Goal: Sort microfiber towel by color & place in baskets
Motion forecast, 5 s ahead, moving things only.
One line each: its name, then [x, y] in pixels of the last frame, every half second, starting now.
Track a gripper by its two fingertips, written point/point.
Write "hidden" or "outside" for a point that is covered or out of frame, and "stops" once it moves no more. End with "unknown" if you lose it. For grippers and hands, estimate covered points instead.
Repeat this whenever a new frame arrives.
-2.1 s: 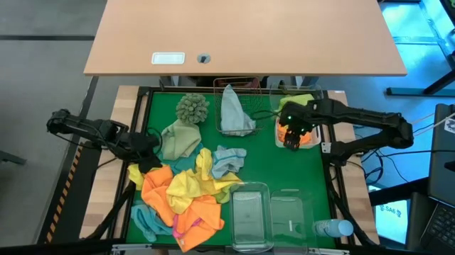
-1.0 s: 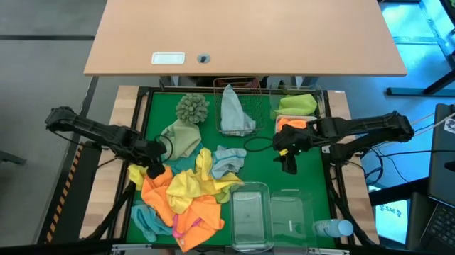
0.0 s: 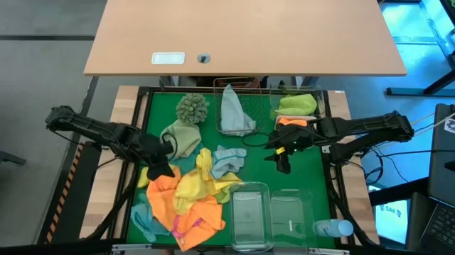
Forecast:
orange microfiber towel: [164, 197] [177, 181] [192, 159] [200, 154] [203, 157] [204, 158] [204, 158] [209, 159] [232, 159] [270, 142] [300, 115]
yellow microfiber towel with tag: [151, 178] [172, 161] [184, 153] [194, 152] [199, 154] [200, 154] [200, 154] hidden [213, 145] stops
robot's left gripper: [175, 176]/[175, 176] [186, 144]/[186, 144] [189, 125]/[189, 125] [202, 133]/[202, 133] [204, 135]/[204, 135] [204, 135]/[204, 135] [204, 135]/[204, 135] [205, 141]/[204, 146] [196, 154]/[196, 159] stops
robot's right gripper: [264, 159]/[264, 149] [255, 157]/[255, 147] [234, 145]/[236, 133] [223, 141]/[225, 130] [222, 153]/[223, 142] [227, 168]/[224, 157] [225, 162]/[225, 157] [235, 157]/[235, 157] [258, 147]/[258, 147] [283, 123]/[283, 123] [316, 94]/[316, 94]

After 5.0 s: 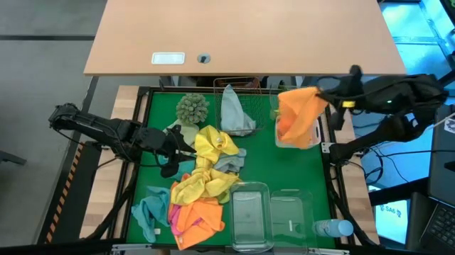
orange microfiber towel: [300, 115] [305, 111] [298, 127] [295, 127] [295, 127] [294, 131] stops
robot's right gripper: [316, 94]/[316, 94] [327, 91]/[327, 91] [307, 123]/[307, 123] [304, 131]/[304, 131] [296, 137]/[296, 137] [299, 140]/[299, 140] [295, 147]/[300, 141] [297, 132]/[303, 126] [309, 118]/[317, 114] [302, 108]/[310, 103] [293, 127]/[297, 121]

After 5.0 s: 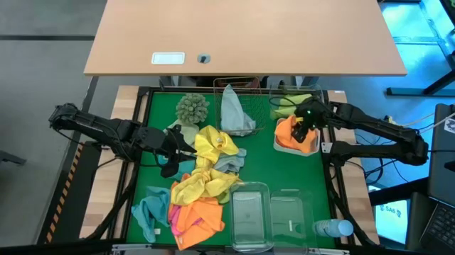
orange microfiber towel: [296, 134] [296, 133] [296, 133] [296, 134] [296, 134] [295, 134] [295, 136] [295, 138] [295, 139] [297, 141] [298, 144]
robot's right gripper: [293, 127]/[297, 121] [292, 126]/[297, 120] [297, 116]/[303, 111] [298, 117]/[304, 113] [297, 119]/[304, 115] [297, 121]/[302, 118] [293, 126]/[293, 126] [292, 133]/[292, 133] [293, 136]/[293, 135] [292, 138]/[294, 136] [296, 135]/[299, 128]

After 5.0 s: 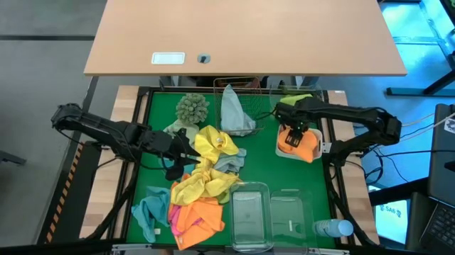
pale yellow microfiber towel: [191, 188] [191, 188] [191, 188] [191, 188] [196, 189] [209, 190] [222, 195] [236, 201] [250, 208] [248, 210] [248, 214]
robot's left gripper: [201, 157]/[201, 163] [207, 161]/[207, 167] [218, 174]/[217, 182] [222, 178]/[221, 186] [224, 183]/[224, 184] [234, 182]/[234, 182] [241, 176]/[241, 176] [242, 187]/[242, 187] [258, 202]/[258, 202] [257, 204]/[257, 204] [252, 209]/[252, 209]
robot's right gripper: [296, 135]/[299, 128] [296, 126]/[300, 120] [285, 128]/[288, 121] [271, 142]/[272, 134] [267, 153]/[267, 144] [266, 153]/[267, 144] [268, 150]/[268, 141] stops

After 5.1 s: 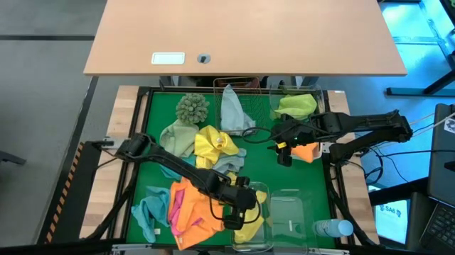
yellow microfiber towel with tag: [213, 145] [213, 145] [213, 145] [213, 145] [213, 145] [213, 145] [213, 146] [213, 146] [214, 147] [216, 147] [224, 149]
robot's left gripper: [251, 209]/[251, 209] [252, 205]/[251, 212] [253, 196]/[250, 205] [240, 153]/[237, 161] [230, 143]/[229, 150] [222, 144]/[221, 150] [220, 143]/[222, 149] [224, 142]/[227, 148] [228, 145]/[231, 151] [231, 148]/[231, 148] [241, 147]/[241, 148]
robot's right gripper: [268, 148]/[269, 139] [268, 149]/[269, 140] [268, 149]/[269, 141] [268, 149]/[269, 141] [268, 149]/[269, 141] [268, 149]/[269, 141] [268, 149]/[269, 141] [268, 149]/[269, 141] [269, 149]/[270, 141] [275, 149]/[277, 141] [279, 142]/[280, 133]

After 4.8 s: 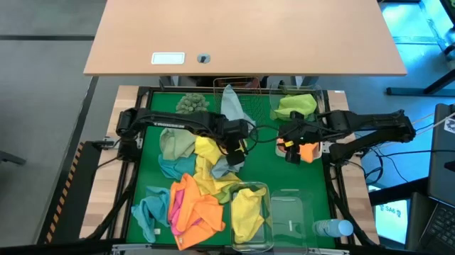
yellow microfiber towel with tag: [217, 147] [235, 152] [252, 181] [258, 214] [262, 223] [259, 225] [258, 224] [257, 224] [257, 223] [256, 220] [254, 219]
robot's left gripper: [239, 148]/[239, 148] [243, 150]/[243, 150] [250, 171]/[250, 171] [249, 200]/[249, 200] [250, 212]/[250, 212] [236, 214]/[236, 214] [253, 212]/[253, 212] [250, 213]/[249, 218] [248, 211]/[246, 218] [234, 184]/[233, 192] [218, 178]/[217, 185]
robot's right gripper: [278, 144]/[279, 136] [279, 140]/[280, 131] [279, 139]/[280, 131] [279, 140]/[280, 131] [279, 140]/[280, 131] [279, 142]/[280, 133] [278, 144]/[279, 135] [279, 144]/[279, 136] [280, 175]/[277, 166] [288, 204]/[283, 195] [285, 225]/[280, 216]

